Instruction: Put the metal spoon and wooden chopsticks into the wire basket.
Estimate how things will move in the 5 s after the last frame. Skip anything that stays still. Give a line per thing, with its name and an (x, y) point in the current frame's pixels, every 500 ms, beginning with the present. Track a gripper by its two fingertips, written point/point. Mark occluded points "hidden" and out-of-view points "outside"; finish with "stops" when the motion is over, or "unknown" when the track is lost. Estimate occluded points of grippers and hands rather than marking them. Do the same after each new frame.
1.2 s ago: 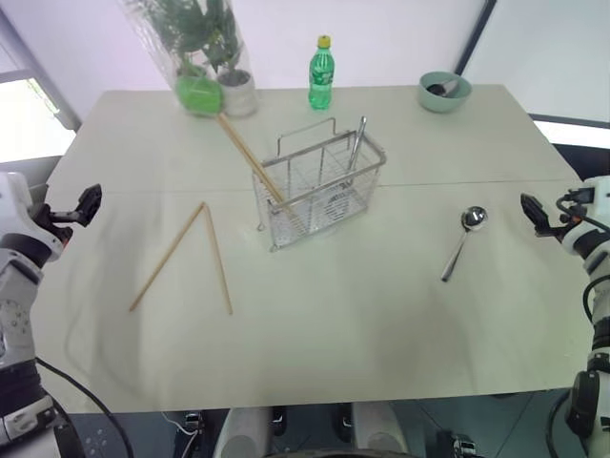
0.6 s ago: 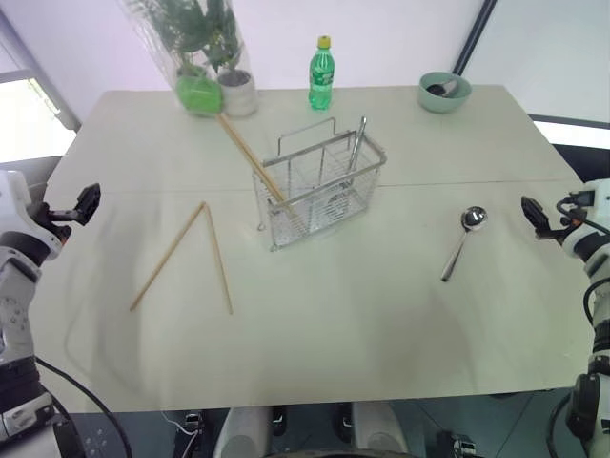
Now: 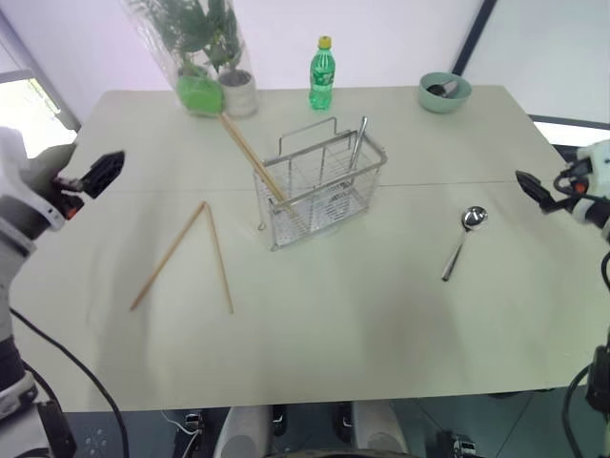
metal spoon: (463, 242) (463, 242) (463, 242) (463, 242) (446, 250) (395, 226) (365, 132) (355, 101) (359, 135) stops
left gripper: (77, 144)/(124, 151) (207, 179)/(233, 214) (296, 222)/(308, 273) (298, 218)/(313, 270) (286, 196)/(304, 245) (263, 154)/(284, 198) (260, 137)/(283, 182) (249, 121)/(277, 164) (208, 133)/(237, 159) (171, 201)/(189, 203) (182, 234)/(199, 237)
right gripper: (553, 160)/(516, 172) (498, 177)/(493, 208) (453, 214)/(482, 246) (457, 230)/(485, 253) (444, 247)/(451, 254) (388, 224)/(389, 228) (361, 132)/(360, 136) (359, 80)/(349, 87) (377, 82)/(361, 108) (377, 129)/(380, 174) (375, 162)/(374, 205)

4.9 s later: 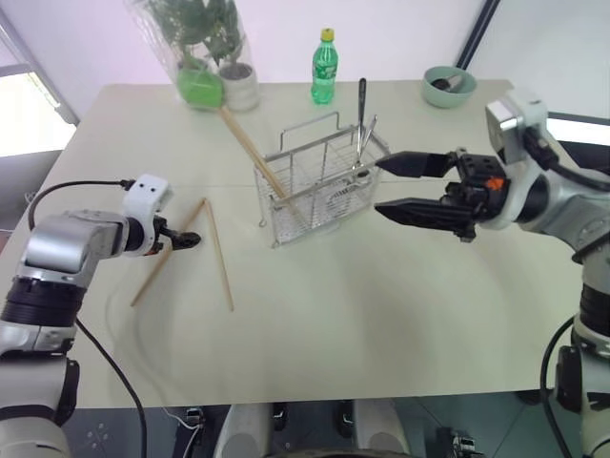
metal spoon: (360, 135) (360, 135) (366, 135) (370, 135) (370, 135) (370, 135) (375, 135) (380, 135) stops
wooden chopstick: (168, 256) (161, 248) (152, 132) (229, 69) (285, 98) (291, 134) (294, 133) (300, 133) stops
wooden chopstick: (218, 258) (218, 258) (224, 255) (228, 253) (228, 253) (228, 253) (229, 253) (234, 251) (225, 241) (212, 228) (221, 96)
left gripper: (183, 236)/(201, 239) (172, 223)/(181, 224) (127, 87)/(132, 87) (204, 0)/(209, 1) (263, 6)/(285, 5) (246, 16)/(296, 11) (130, 89)/(171, 87) (206, 211)/(228, 211) (206, 207)/(221, 207) (200, 193)/(207, 194) (195, 54)/(200, 55)
right gripper: (375, 163)/(374, 206) (378, 158)/(375, 202) (383, 156)/(377, 198) (391, 152)/(382, 189) (399, 146)/(387, 180) (406, 140)/(391, 172) (402, 141)/(387, 172) (394, 144)/(378, 177) (397, 146)/(383, 179) (402, 148)/(388, 182) (404, 148)/(389, 181)

